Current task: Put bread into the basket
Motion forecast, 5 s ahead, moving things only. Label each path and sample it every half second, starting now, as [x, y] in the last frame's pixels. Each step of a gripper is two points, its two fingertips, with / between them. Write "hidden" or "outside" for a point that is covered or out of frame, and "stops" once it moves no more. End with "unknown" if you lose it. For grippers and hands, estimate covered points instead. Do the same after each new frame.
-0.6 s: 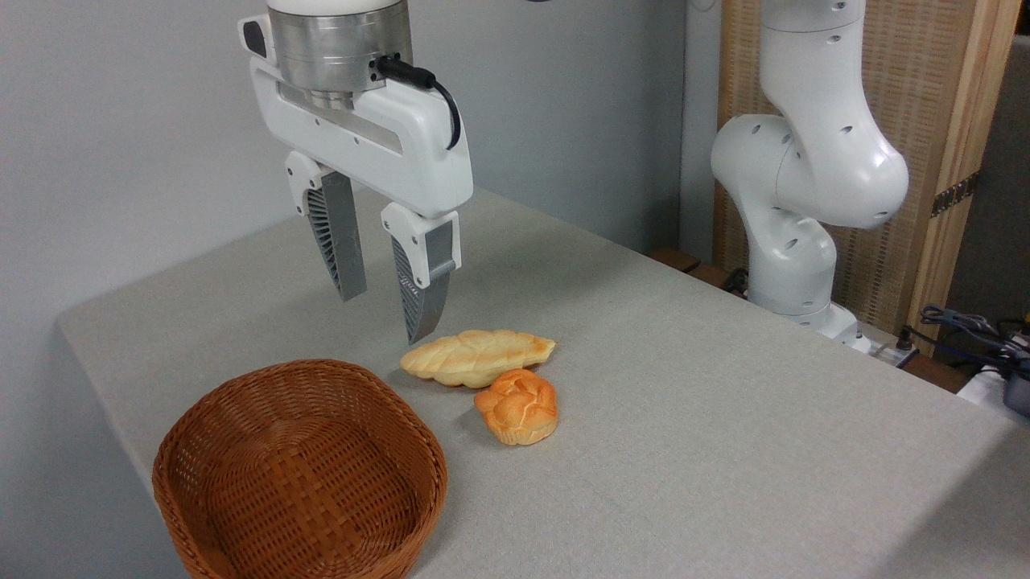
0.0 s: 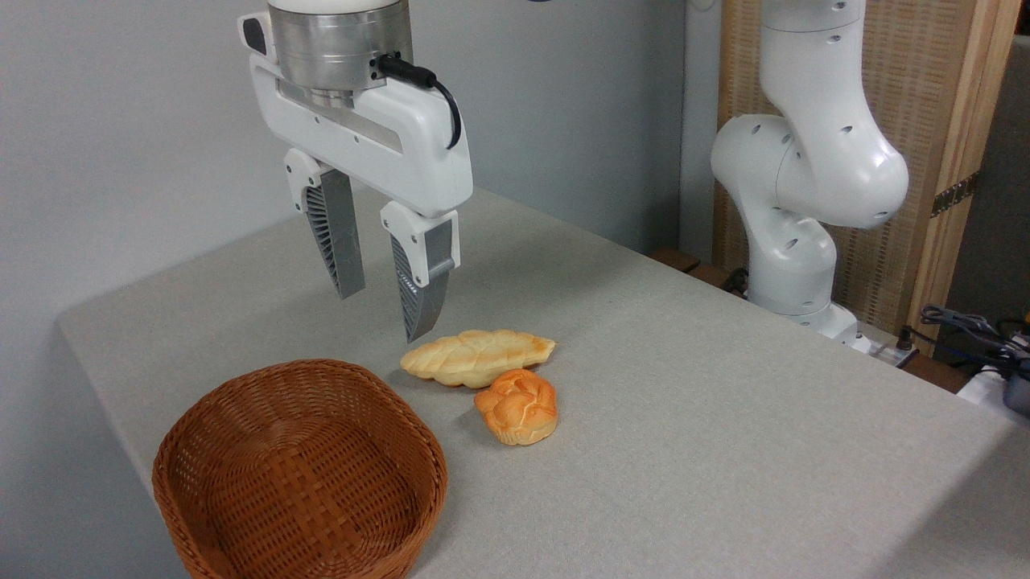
long pale braided bread: [476, 357] [476, 357] [476, 357] [476, 357] [476, 357] [476, 358] [477, 359] [479, 347] [444, 330] [319, 346] [315, 388]
robot gripper: [410, 341]/[348, 298] [447, 335]/[401, 289] [484, 328]/[454, 281] [500, 354]/[483, 303] [497, 363]/[486, 312] [494, 374]/[485, 325] [488, 382]/[482, 343] [488, 360]/[485, 339] [456, 339]/[448, 318] [344, 352]/[322, 328] [335, 374]/[303, 336]

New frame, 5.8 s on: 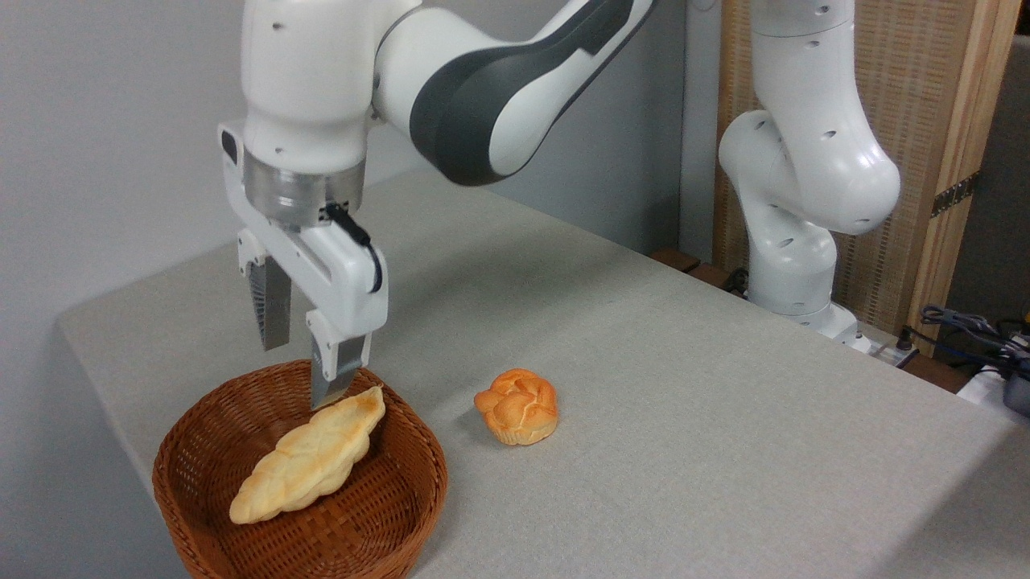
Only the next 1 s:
robot gripper: [320, 409]/[274, 349] [431, 360]/[377, 325] [483, 344]/[414, 310]

